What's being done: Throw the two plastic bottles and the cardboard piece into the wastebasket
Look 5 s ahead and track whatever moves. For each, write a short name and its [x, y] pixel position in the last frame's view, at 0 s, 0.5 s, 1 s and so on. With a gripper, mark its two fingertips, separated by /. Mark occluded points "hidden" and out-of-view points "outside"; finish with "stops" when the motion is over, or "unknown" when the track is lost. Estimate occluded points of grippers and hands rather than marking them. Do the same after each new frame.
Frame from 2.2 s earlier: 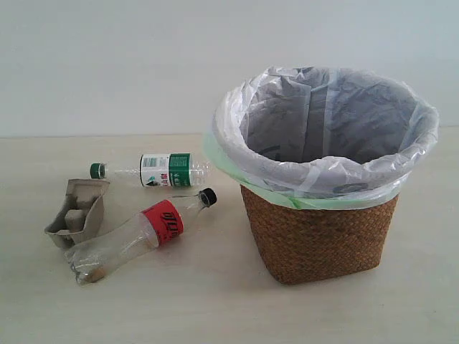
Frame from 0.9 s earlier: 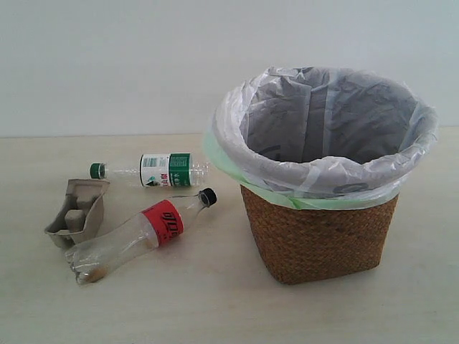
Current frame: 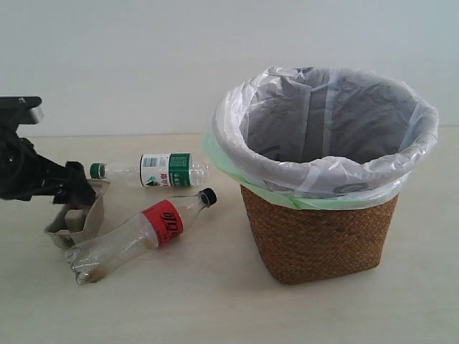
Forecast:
cardboard egg carton piece: [79, 214] [79, 213] [79, 213] [68, 210] [46, 150] [19, 76] [99, 36] hidden hidden hidden hidden
black robot gripper: [92, 201]/[79, 172] [97, 215]/[89, 188] [99, 222]/[94, 200] [98, 212]/[83, 202] [76, 155]/[62, 144] [37, 89]/[38, 72] [118, 49]/[115, 31] [237, 44]/[238, 29] [236, 101]/[237, 83] [202, 186]/[193, 164] [169, 267]/[152, 241]

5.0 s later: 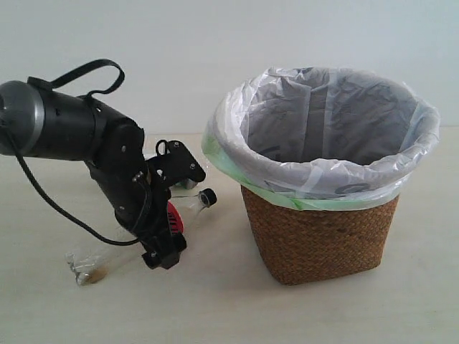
clear bottle with red label: [138, 236] [146, 247] [115, 192] [63, 29] [162, 64] [310, 76] [303, 163] stops
clear bottle with green label: [152, 171] [152, 171] [152, 171] [152, 171] [152, 171] [152, 171] [152, 171] [152, 170] [152, 162] [153, 157] [151, 163]
black robot gripper: [169, 266]/[152, 240] [168, 275]/[156, 247] [147, 210]/[132, 188] [125, 18]/[97, 14] [196, 59]/[179, 43] outside [213, 69]/[223, 48] [156, 165]/[174, 139] [155, 172]/[170, 151] [155, 179]/[167, 163] [158, 188]/[167, 169]

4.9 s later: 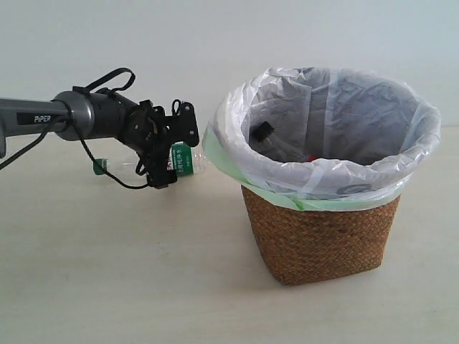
clear bottle with green label: [153, 162] [143, 165] [110, 119] hidden hidden [346, 39] hidden hidden hidden hidden hidden
black robot gripper: [159, 186]/[169, 168] [154, 193]/[158, 171] [140, 136]/[136, 113] [65, 61]/[66, 43] outside outside outside outside outside outside outside

